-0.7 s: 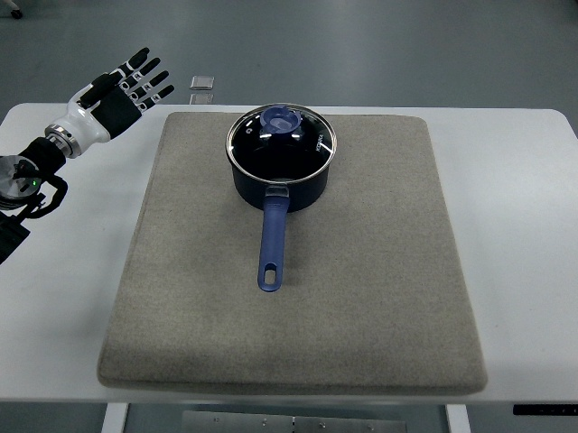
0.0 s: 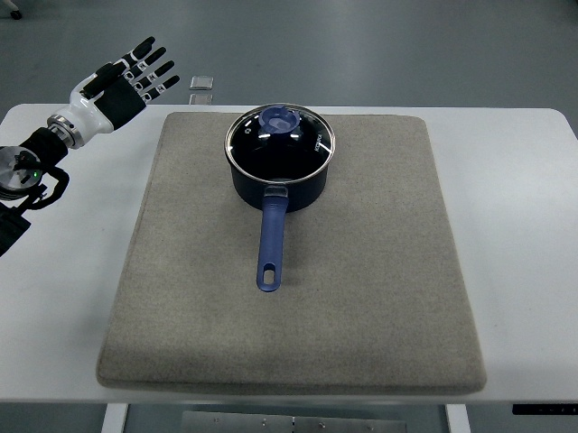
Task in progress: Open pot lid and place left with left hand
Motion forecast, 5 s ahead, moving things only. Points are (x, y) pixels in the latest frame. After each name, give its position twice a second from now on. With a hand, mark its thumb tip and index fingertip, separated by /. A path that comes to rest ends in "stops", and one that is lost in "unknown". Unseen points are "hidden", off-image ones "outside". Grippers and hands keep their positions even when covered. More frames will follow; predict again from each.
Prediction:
glass lid with blue knob: (280, 143) (280, 143) (280, 143) (280, 143) (280, 143) (280, 143) (280, 143) (278, 144) (274, 147) (274, 136) (215, 125)
left robot hand: (124, 65)/(153, 39) (159, 89)/(193, 48) (195, 113)/(233, 57) (229, 133)/(273, 69) (252, 135)/(305, 89) (255, 139)/(300, 98) (258, 143)/(294, 108) (261, 143)/(293, 111) (262, 143)/(289, 115) (263, 132)/(289, 104) (205, 122)/(226, 94)

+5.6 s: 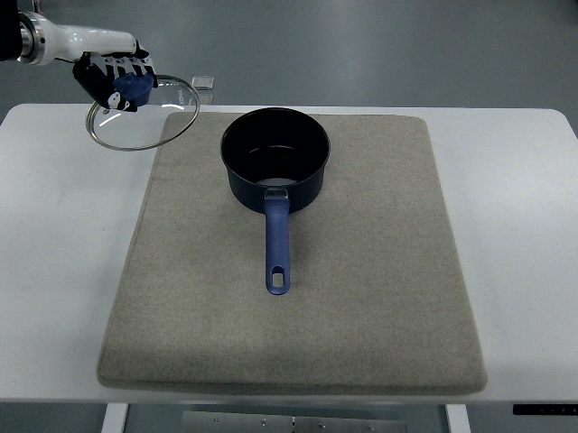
glass lid with blue knob: (143, 112) (151, 150) (164, 164) (175, 171) (182, 172) stops
left robot hand: (135, 109)/(150, 82) (144, 147)/(160, 121) (158, 161)/(172, 135) (169, 168)/(184, 142) (176, 170)/(196, 141) (175, 168)/(207, 122) (161, 123)/(171, 59) (117, 67)/(105, 29) (88, 44)/(85, 16) (75, 46)/(72, 21) (75, 42)/(72, 16)

